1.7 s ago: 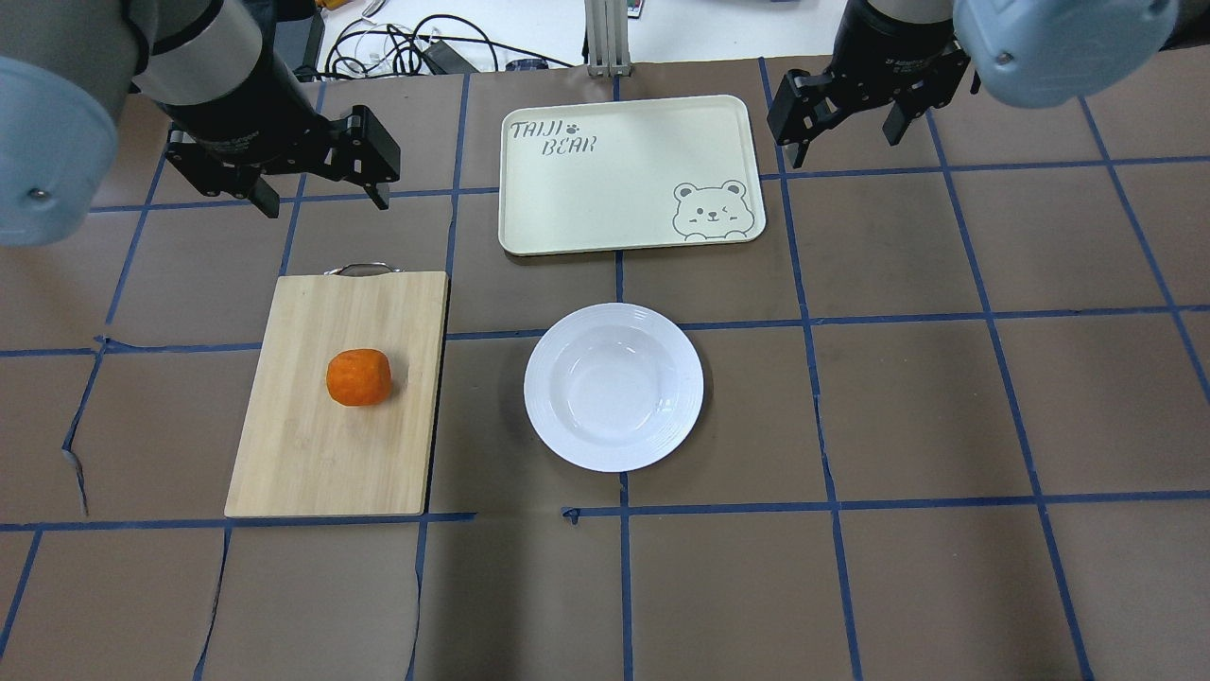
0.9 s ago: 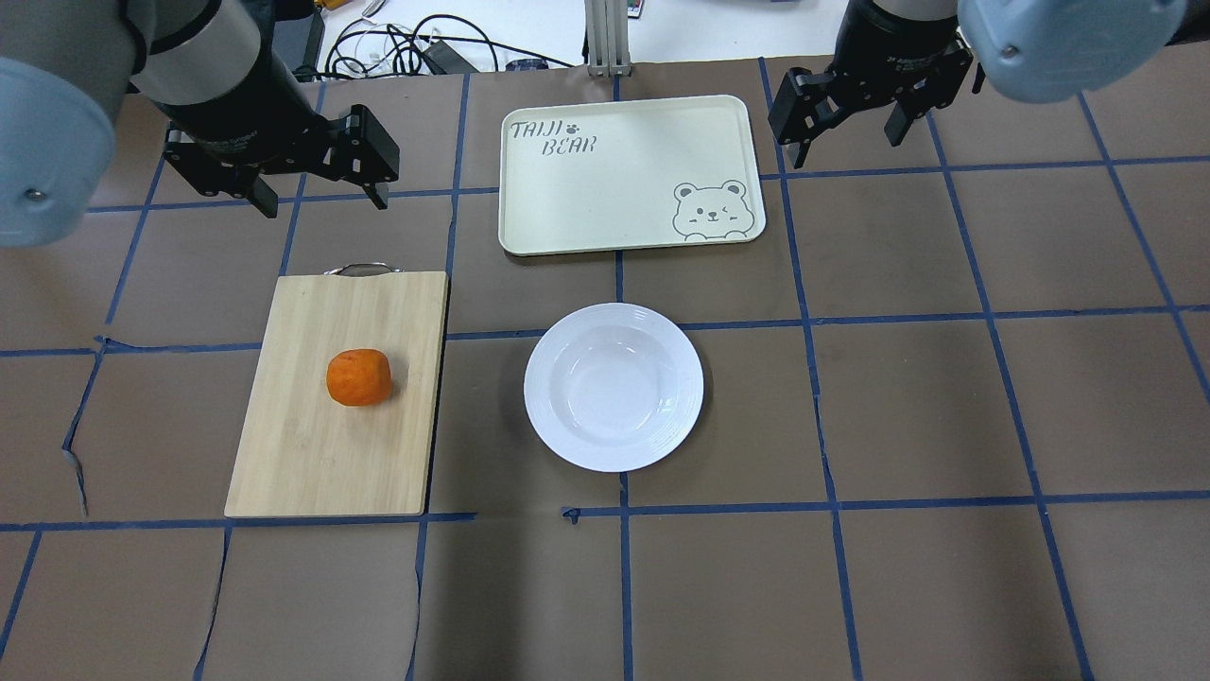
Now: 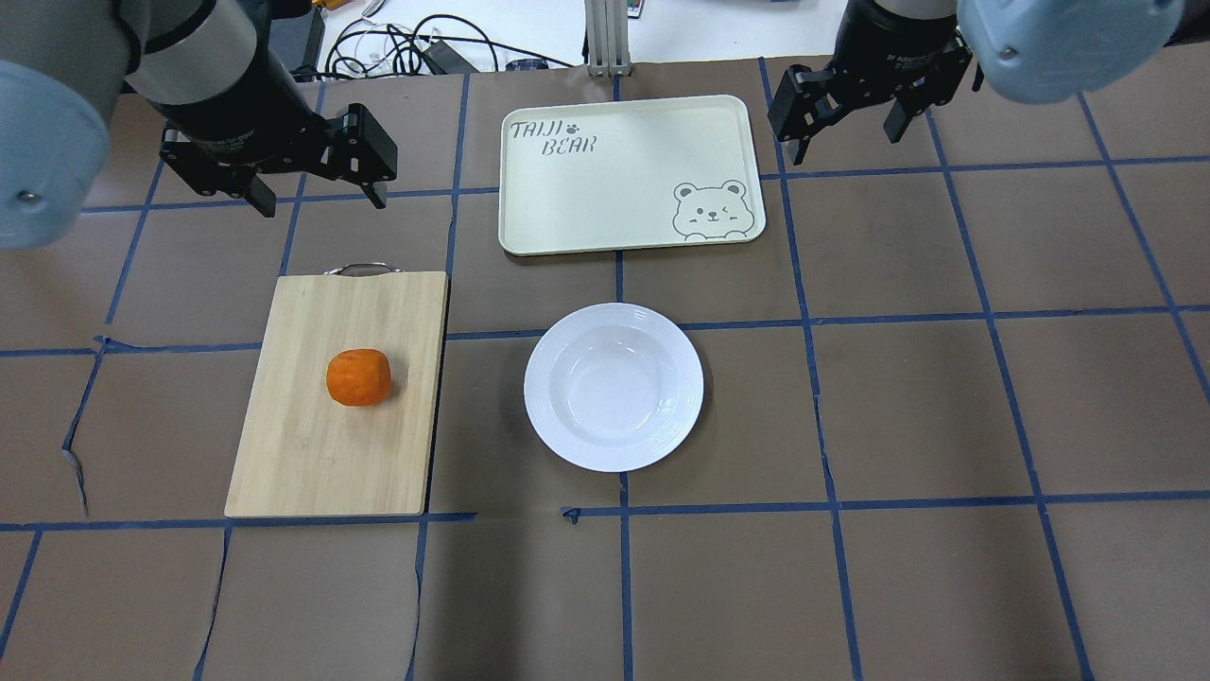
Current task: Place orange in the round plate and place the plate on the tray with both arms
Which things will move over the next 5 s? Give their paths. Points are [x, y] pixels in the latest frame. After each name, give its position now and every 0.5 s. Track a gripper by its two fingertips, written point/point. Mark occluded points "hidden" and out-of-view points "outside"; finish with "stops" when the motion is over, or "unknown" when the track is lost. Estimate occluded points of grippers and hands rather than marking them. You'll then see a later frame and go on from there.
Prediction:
orange: [359, 376] [359, 376] [359, 376] [359, 376] [359, 376] [359, 376] [359, 376] [359, 376] [360, 376] [367, 372] [391, 342]
robot's left gripper: [274, 211]/[376, 201] [274, 210]/[376, 201] [273, 210]/[375, 201] [274, 211]/[376, 201] [293, 247]/[388, 237] [306, 315]/[392, 307] [305, 339]/[384, 337] [315, 351]/[390, 350] [319, 374]/[391, 370] [331, 379]/[394, 373] [364, 349]/[418, 341]
robot's right gripper: [797, 157]/[886, 137] [797, 154]/[886, 135] [796, 155]/[886, 136] [795, 157]/[884, 137] [796, 157]/[885, 138] [796, 157]/[885, 138] [797, 156]/[886, 137] [796, 159]/[885, 140] [817, 153]/[907, 135] stops

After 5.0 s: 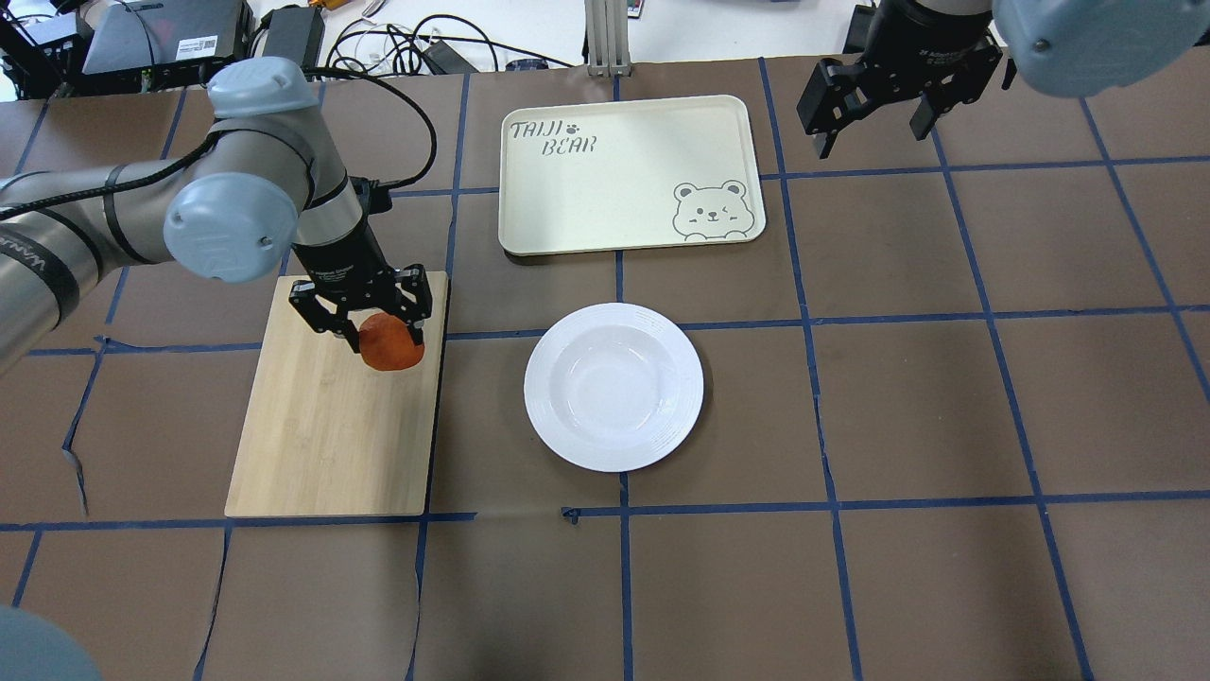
orange: [391, 342] [492, 355] [572, 364] [593, 366] [598, 377] [599, 389] [599, 393] [599, 393] [599, 393] [590, 403] [578, 392]
robot's left gripper: [364, 349]/[418, 341] [487, 365]/[542, 349] [549, 374]/[600, 355] [570, 379]/[619, 361] [555, 345]/[622, 319] [483, 258]/[559, 228] [374, 237]/[469, 207] [319, 229]/[422, 210] [315, 189]/[411, 163] [304, 185]/[403, 155] [300, 181]/[399, 151]
robot's right gripper: [823, 150]/[912, 134] [823, 153]/[912, 136] [819, 167]/[906, 152] [806, 182]/[889, 170] [768, 238]/[843, 231] [723, 321]/[788, 322] [680, 370]/[738, 377] [658, 385]/[713, 395] [655, 391]/[692, 400] [659, 398]/[665, 400] [647, 382]/[653, 384]

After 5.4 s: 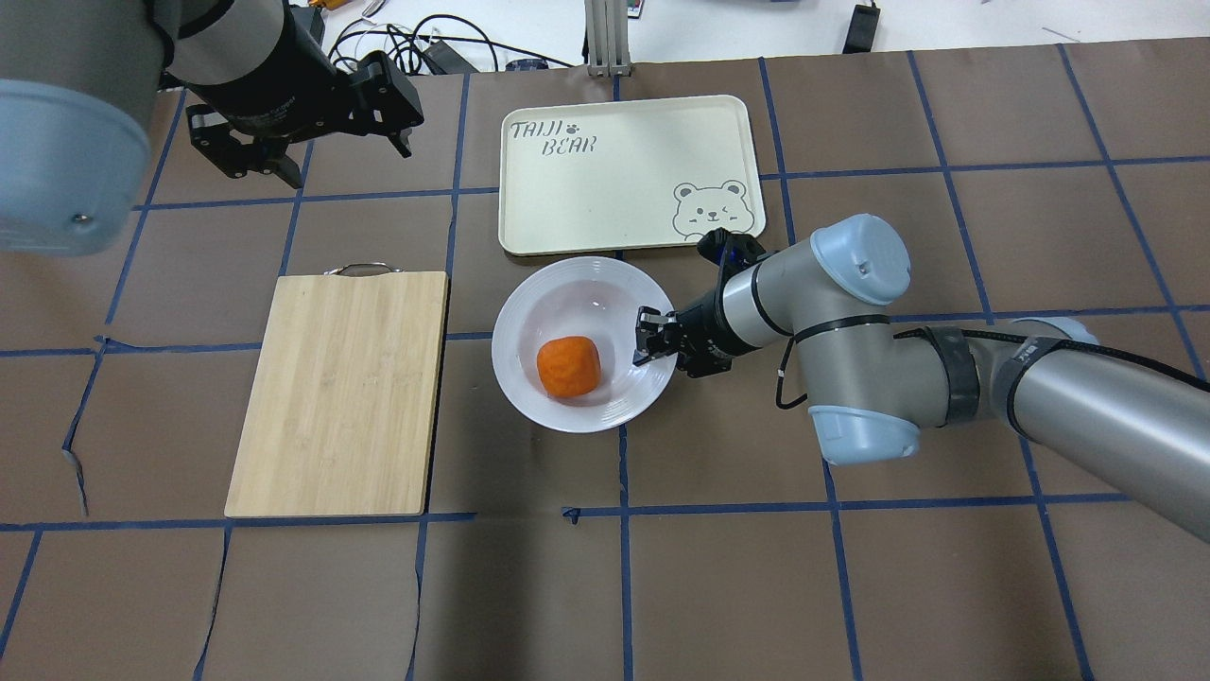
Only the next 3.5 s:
orange: [569, 367] [578, 241] [585, 160] stops
white round plate: [584, 344] [596, 228] [602, 165] stops
robot's right gripper: [639, 357]/[643, 359] [646, 241]/[650, 243] [651, 181]/[655, 183] [656, 173]/[661, 177] [681, 137]/[726, 167] [783, 124]/[849, 136] [828, 130]/[915, 128] [833, 191]/[935, 181]

